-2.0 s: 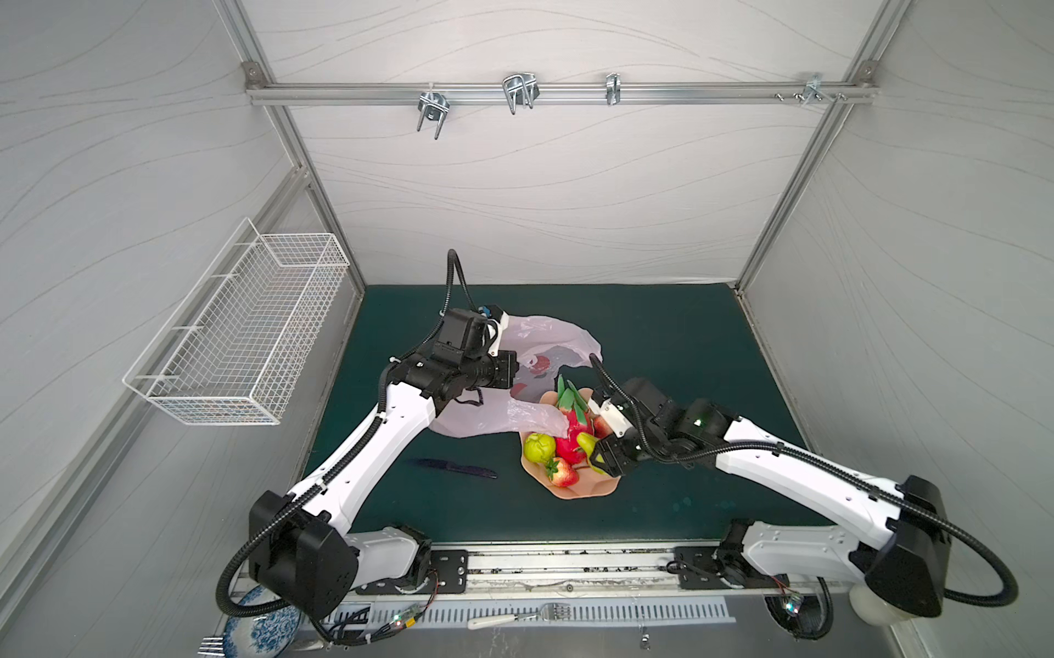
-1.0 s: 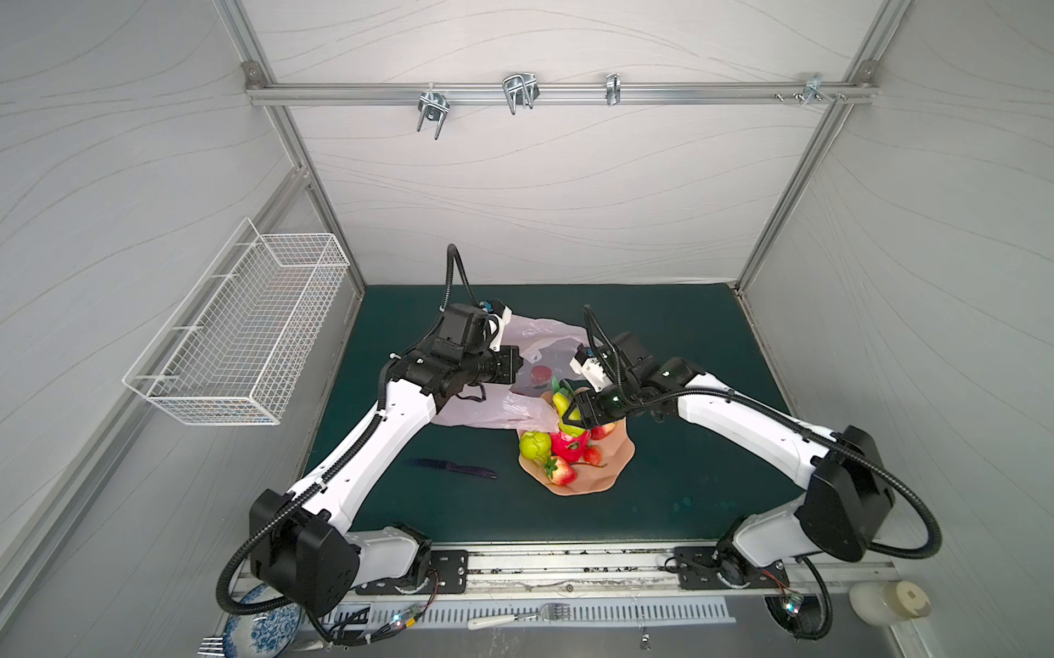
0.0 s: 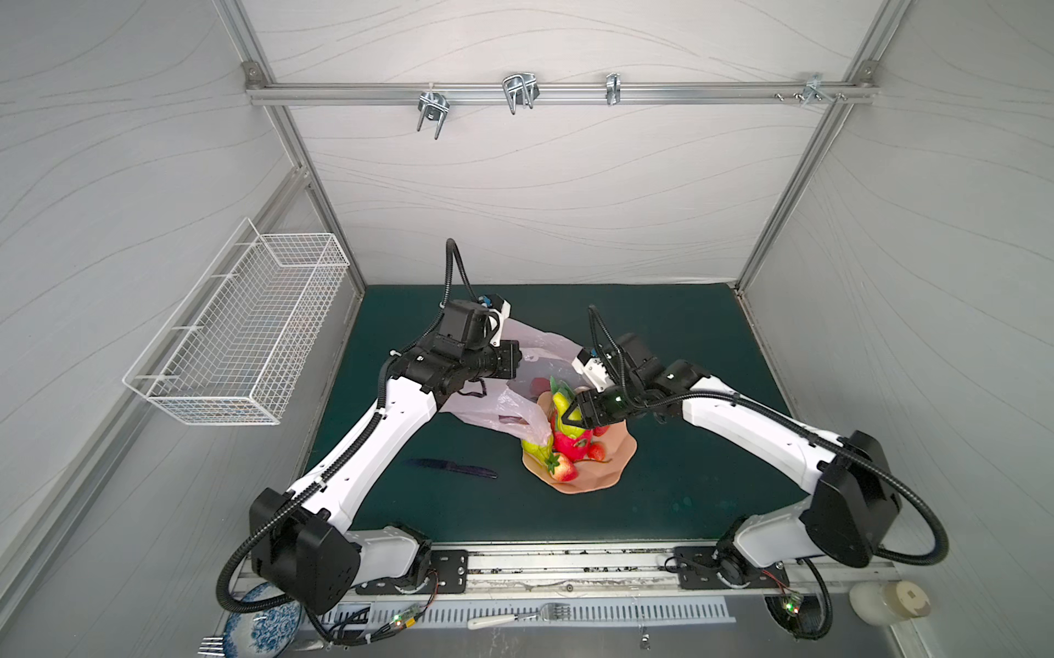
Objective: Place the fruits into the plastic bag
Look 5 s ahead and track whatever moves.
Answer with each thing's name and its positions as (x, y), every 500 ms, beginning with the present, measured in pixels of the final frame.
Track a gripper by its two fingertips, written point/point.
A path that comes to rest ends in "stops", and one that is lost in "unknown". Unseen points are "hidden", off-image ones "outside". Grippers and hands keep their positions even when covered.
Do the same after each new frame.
yellow banana: (567, 416) (571, 421) (554, 424) (537, 410) (526, 388) hidden hidden hidden hidden hidden hidden
robot's right gripper: (564, 420)/(581, 417) (568, 426)/(586, 424) (551, 428)/(566, 430) (532, 415)/(548, 420) (515, 390)/(530, 399) (501, 386)/(517, 397) (491, 385)/(516, 401) (487, 378)/(512, 396) (509, 382)/(536, 398) (556, 394)/(589, 405) (584, 420)/(618, 422)

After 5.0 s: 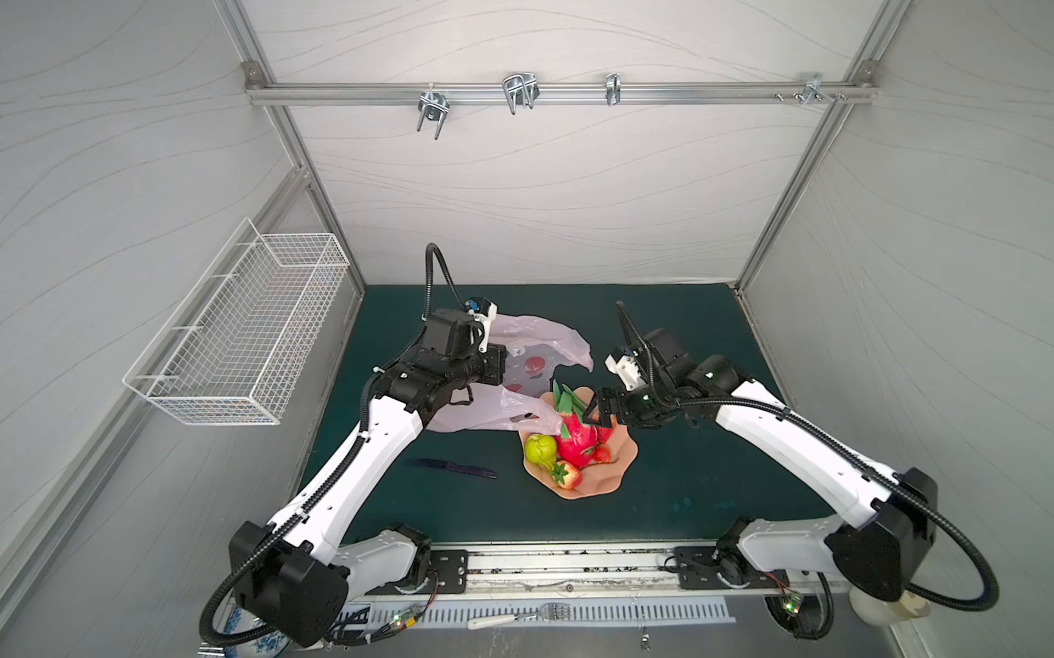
pale-topped strawberry: (567, 475) (567, 475) (567, 475) hidden hidden hidden (580, 464) (585, 453) (581, 423) (561, 414) (552, 406)
robot's right gripper: (584, 420)/(618, 422) (570, 473)/(600, 458) (558, 493)/(585, 471) (557, 487)/(580, 470) (559, 484)/(578, 470) (560, 481)/(577, 470) (568, 476)/(585, 465) (579, 461)/(597, 451) (580, 427)/(595, 417) (554, 426)/(568, 414) (541, 425)/(554, 414)

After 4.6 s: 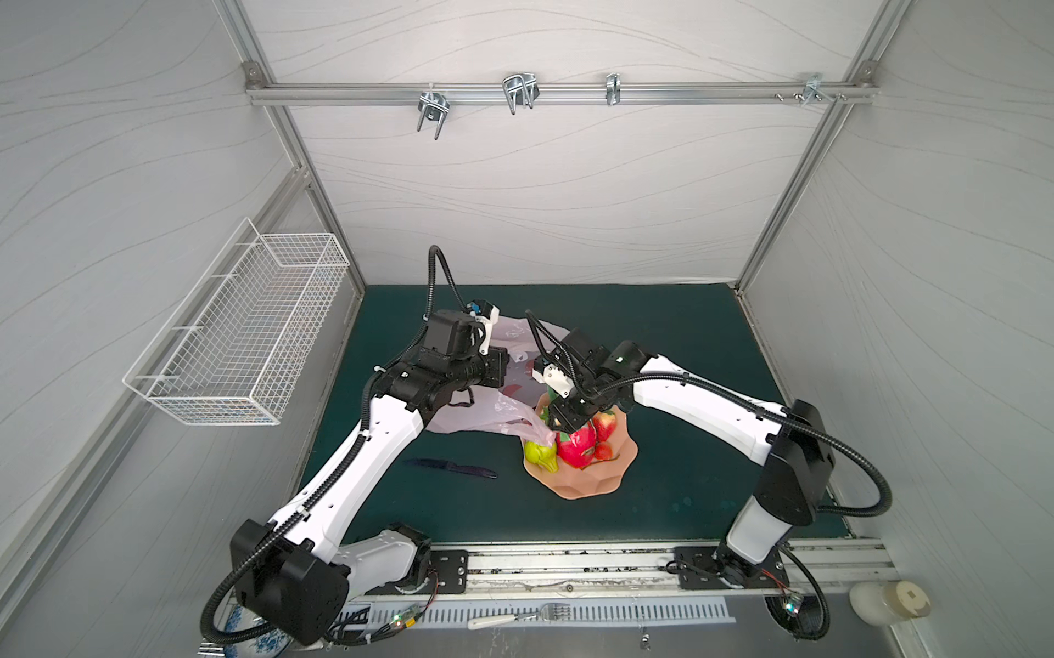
pale-topped strawberry: (557, 413) (550, 405) (543, 397) (532, 392) hidden hidden hidden hidden hidden hidden hidden
robot's right gripper: (552, 427)/(565, 416) (539, 424)/(552, 413) (532, 414)/(544, 405) (518, 407)/(532, 403) (509, 389)/(523, 395) (501, 386)/(521, 400) (495, 381)/(521, 400) (505, 380)/(533, 399) (536, 382)/(567, 395) (581, 412)/(616, 413) (579, 443)/(610, 431)

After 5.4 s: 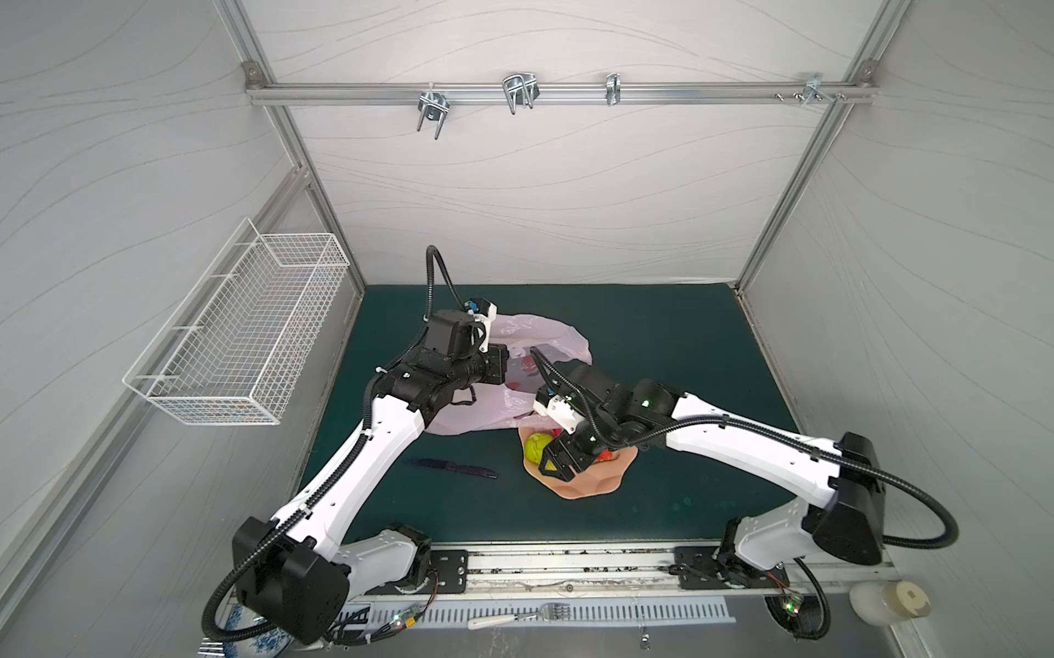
green pear: (540, 451) (540, 451) (538, 449) hidden hidden hidden hidden (581, 429) (599, 406) (587, 383) (568, 386)
robot's right gripper: (542, 471)/(567, 448) (535, 473)/(559, 448) (532, 468)/(555, 440) (528, 462)/(550, 434) (533, 461)/(553, 435) (538, 457)/(554, 436) (541, 446)/(558, 427) (574, 439)/(592, 422) (595, 415)/(612, 398) (578, 387)/(592, 369) (558, 394)/(570, 374)

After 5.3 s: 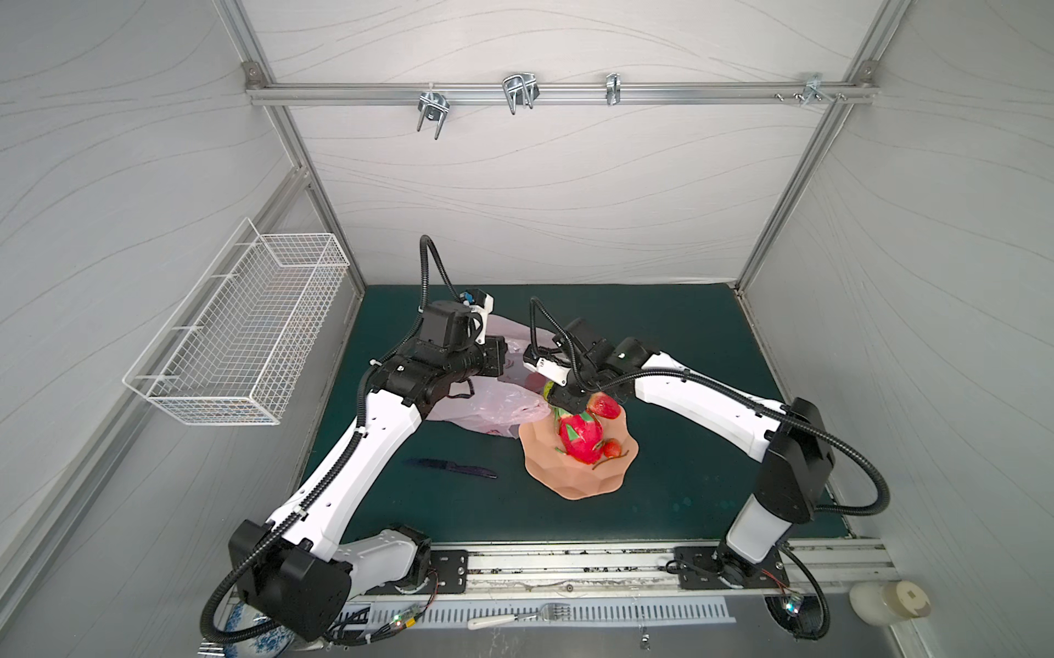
green pear: (557, 392) (546, 386) (542, 393) (540, 394) (535, 386) (523, 382) (514, 382) hidden hidden hidden (520, 383)
robot's right gripper: (551, 401)/(562, 379) (538, 394)/(549, 372) (530, 404)/(545, 387) (524, 397)/(542, 392) (519, 387)/(538, 389) (508, 380)/(526, 388) (491, 384)/(508, 395) (467, 378)/(491, 400) (474, 383)/(500, 406) (501, 383)/(530, 402) (519, 390)/(549, 406)

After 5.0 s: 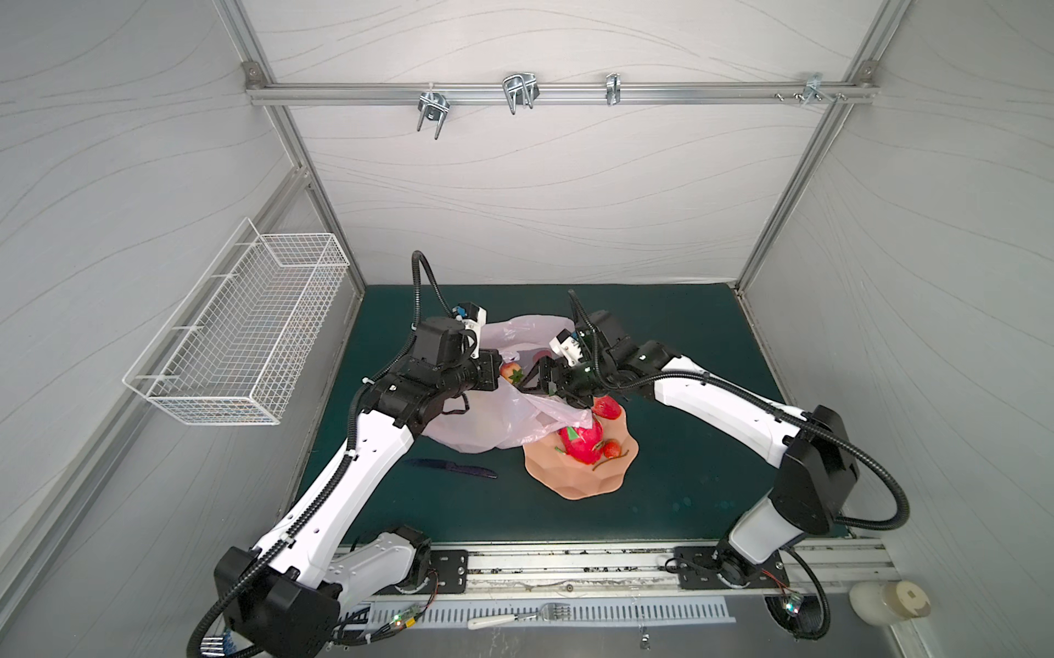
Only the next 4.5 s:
robot's right gripper: (519, 390)/(549, 406) (532, 380)/(560, 396) (533, 347)/(561, 364) (575, 362)/(607, 367) (608, 411)/(637, 400) (605, 416)/(630, 401) (599, 419)/(621, 404) (602, 416)/(616, 406) stops

